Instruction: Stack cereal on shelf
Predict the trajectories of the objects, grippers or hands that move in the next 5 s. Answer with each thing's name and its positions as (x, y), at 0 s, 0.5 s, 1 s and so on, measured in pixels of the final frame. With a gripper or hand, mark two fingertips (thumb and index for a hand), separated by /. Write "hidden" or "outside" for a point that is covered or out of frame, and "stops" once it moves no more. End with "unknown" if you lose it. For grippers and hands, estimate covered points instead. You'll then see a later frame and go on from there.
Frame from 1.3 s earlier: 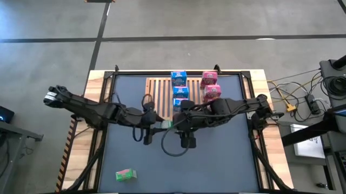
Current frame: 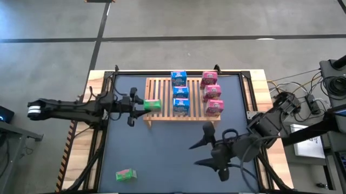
green cereal box: (153, 106) (154, 98) (156, 90) (157, 81) stops
hand on the left: outside outside outside outside outside outside outside outside (117, 191)/(115, 170) (122, 186)/(122, 165) (128, 180)/(130, 159)
robot's left gripper: (151, 104)/(151, 110) (152, 96)/(152, 102) (155, 84)/(155, 90) (156, 81)/(156, 86) (156, 81)/(156, 86) (156, 80)/(155, 87) (150, 81)/(150, 88) (141, 70)/(142, 77) (143, 51)/(145, 58) (151, 50)/(152, 55) (158, 53)/(157, 60)
robot's right gripper: (194, 161)/(190, 148) (209, 150)/(205, 136) (213, 148)/(209, 135) (213, 148)/(209, 136) (212, 149)/(209, 136) (212, 149)/(208, 136) (212, 149)/(209, 136) (212, 148)/(208, 136) (211, 146)/(208, 133) (209, 140)/(207, 128) (203, 127)/(203, 115)

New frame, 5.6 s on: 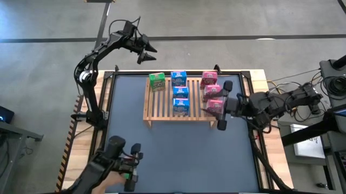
hand on the left: (126, 181)/(130, 161) (124, 183)/(129, 158) (124, 185)/(128, 161) (126, 188)/(128, 166) (129, 188)/(131, 167) (130, 186)/(132, 167) (134, 186)/(136, 169) stops
hand on the right: outside outside outside outside (248, 190)/(251, 172) (254, 181)/(257, 163) (249, 178)/(252, 161) (243, 179)/(246, 162) (236, 180)/(238, 164) (229, 182)/(230, 166) (222, 184)/(222, 169)
robot's left gripper: (157, 53)/(156, 59) (155, 46)/(155, 54) (156, 44)/(156, 51) (158, 44)/(158, 50) (158, 46)/(159, 52) (159, 51)/(159, 54) (160, 56)/(161, 59) stops
robot's right gripper: (201, 108)/(203, 96) (205, 61)/(209, 51) (207, 39)/(211, 32) (205, 32)/(209, 26) (202, 36)/(206, 31) (211, 42)/(214, 38) (209, 47)/(211, 45) (206, 56)/(207, 54) (202, 64)/(203, 61) (199, 71)/(200, 67) (193, 71)/(193, 68)

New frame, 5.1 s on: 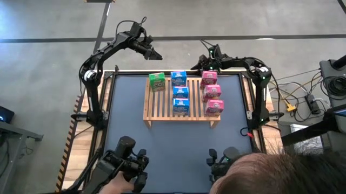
green cereal box: hidden hidden hidden hidden hidden hidden (183, 66) (189, 48) (185, 33) (175, 36) (164, 47)
hand on the left: (134, 186)/(137, 170) (134, 187)/(137, 170) (134, 187)/(137, 170) (134, 187)/(137, 170) (134, 187)/(137, 170) (133, 188)/(136, 171) (133, 188)/(136, 171) (130, 189)/(133, 171) (123, 192)/(125, 172) outside outside
hand on the right: (221, 184)/(221, 169) (217, 186)/(217, 171) (214, 189)/(214, 173) (211, 191)/(211, 175) (210, 190)/(210, 174) (211, 184)/(212, 169) (212, 179)/(213, 164) (222, 167)/(224, 154) (225, 180)/(227, 161) outside outside
robot's left gripper: (162, 58)/(162, 59) (161, 58)/(162, 60) (161, 58)/(162, 60) (161, 58)/(162, 60) (161, 58)/(162, 60) (161, 59)/(162, 60) (160, 59)/(161, 61) (159, 56)/(160, 58) (157, 47)/(157, 51) (151, 35)/(151, 44) (153, 41)/(151, 50)
robot's right gripper: (191, 72)/(191, 68) (187, 76)/(187, 72) (186, 78)/(185, 74) (185, 81)/(184, 74) (183, 82)/(182, 75) (183, 80)/(182, 77) (185, 71)/(185, 68) (192, 53)/(193, 50) (191, 33)/(192, 29) (174, 44)/(174, 41) (166, 55)/(166, 50)

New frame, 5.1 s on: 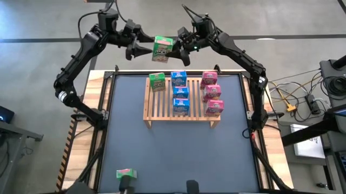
green cereal box: (162, 50) (162, 51) (159, 54) (145, 67) (145, 81) (151, 92) (155, 95) (156, 97) stops
robot's left gripper: (155, 42)/(152, 51) (158, 44)/(157, 51) (157, 46)/(156, 50) (141, 62)/(139, 66) (142, 78)/(140, 82) (148, 88)/(146, 92) (153, 92)/(152, 96) (154, 92)/(153, 98) (148, 91)/(147, 99) (127, 107)/(124, 115) (125, 135)/(121, 144)
robot's right gripper: (167, 55)/(166, 51) (167, 56)/(167, 52) (167, 58)/(166, 52) (184, 43)/(185, 34) (192, 33)/(195, 23) (192, 30)/(195, 21) (192, 29)/(195, 20) (192, 29)/(195, 20) (192, 28)/(195, 20) (192, 28)/(195, 20) (192, 31)/(195, 22)

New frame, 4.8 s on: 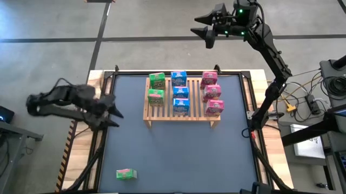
green cereal box: (126, 174) (126, 174) (126, 174) (127, 173) (127, 170) (134, 143) (145, 115) (152, 108) (154, 109) stops
robot's left gripper: (124, 118)/(120, 126) (128, 151)/(124, 161) (131, 171)/(127, 185) (127, 169)/(126, 183) (126, 171)/(126, 178) (129, 143)/(128, 149) (143, 110)/(141, 116) (150, 105)/(148, 111) (153, 106)/(151, 112) (154, 101)/(153, 110) (145, 91)/(145, 101)
robot's right gripper: (192, 29)/(195, 20) (192, 33)/(195, 23) (194, 33)/(196, 22) (195, 33)/(198, 22) (196, 35)/(199, 24) (195, 35)/(198, 24) (196, 35)/(199, 25) (197, 36)/(199, 26) (197, 37)/(199, 26) (197, 37)/(199, 27) (200, 39)/(202, 28)

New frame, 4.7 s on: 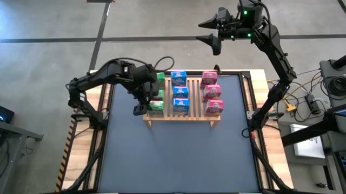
robot's left gripper: (153, 100)/(151, 109) (136, 76)/(138, 84) (131, 82)/(131, 82) (129, 88)/(129, 88) (128, 93)/(128, 93) (132, 98)/(132, 98) (134, 99)/(134, 99) stops
robot's right gripper: (197, 37)/(199, 27) (206, 43)/(207, 36) (225, 50)/(225, 50) (230, 62)/(230, 62) (240, 71)/(240, 71) (237, 79)/(237, 79) (235, 82)/(235, 82) stops

